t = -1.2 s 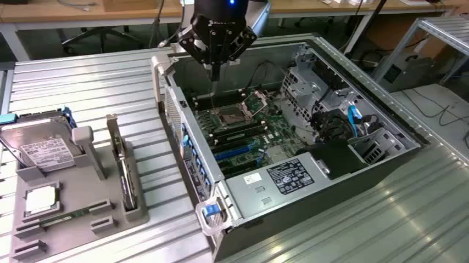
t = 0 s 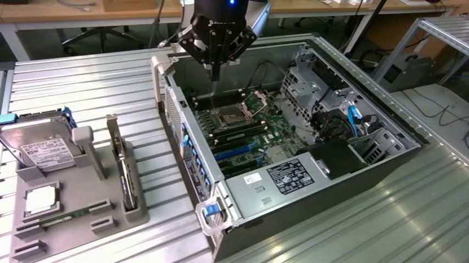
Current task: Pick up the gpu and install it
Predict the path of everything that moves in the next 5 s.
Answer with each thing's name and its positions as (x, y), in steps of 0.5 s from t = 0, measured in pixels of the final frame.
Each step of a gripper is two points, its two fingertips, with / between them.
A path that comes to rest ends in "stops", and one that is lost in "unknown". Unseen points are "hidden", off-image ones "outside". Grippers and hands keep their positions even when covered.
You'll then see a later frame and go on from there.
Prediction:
gripper: (214, 78)/(214, 78) (211, 78)/(211, 78) (202, 80)/(202, 80) (189, 82)/(189, 82) (178, 84)/(177, 84) (158, 87)/(157, 87) (146, 89)/(145, 89) (130, 92)/(129, 92) (116, 95)/(115, 95) (105, 97)/(104, 97) (103, 99)/(103, 99)

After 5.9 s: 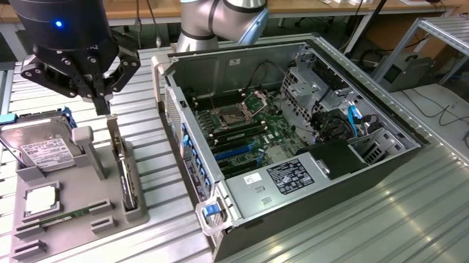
gripper: (105, 111)/(104, 111) (105, 119)/(105, 119) (105, 126)/(104, 127) (104, 128)/(104, 128) (104, 128)/(103, 129) (103, 131)/(103, 131) (104, 132)/(103, 132) stops

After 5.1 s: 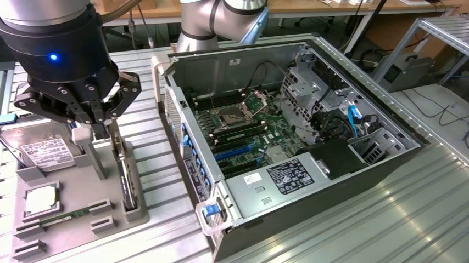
gripper: (104, 135)/(104, 135) (115, 133)/(92, 137) (118, 136)/(93, 141) (119, 141)/(95, 145) (121, 145)/(97, 150) (122, 150)/(100, 154) (124, 153)/(101, 158) (125, 157)/(104, 162) (127, 161)/(106, 165) (129, 166)/(109, 170) (130, 168)/(110, 172)

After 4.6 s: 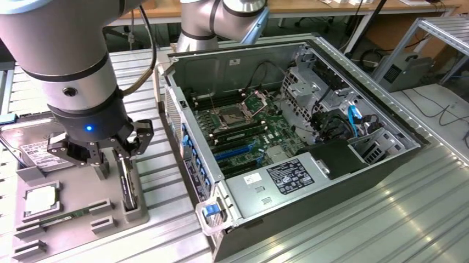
gripper: (130, 166)/(109, 171) (131, 168)/(110, 172) (134, 168)/(114, 172) (135, 171)/(116, 175) (136, 172)/(116, 176) stops

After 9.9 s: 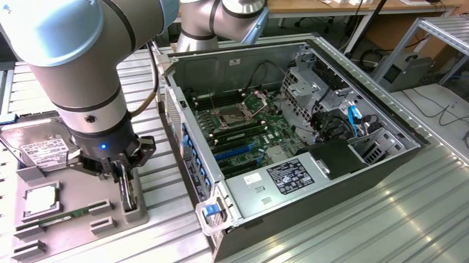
graphics card with metal bracket: (122, 170) (123, 170) (123, 170) (122, 169) (121, 166) (118, 160) (116, 153) (114, 146) (112, 139) (110, 131) (109, 123)
gripper: (131, 176)/(121, 178) (130, 176)/(120, 179) (130, 176)/(121, 179) (130, 174)/(120, 176) (128, 168)/(117, 170) (126, 162)/(115, 165) (124, 155)/(113, 158) (122, 146)/(110, 149) (120, 137)/(107, 140) (117, 126)/(104, 129) (115, 117)/(101, 120)

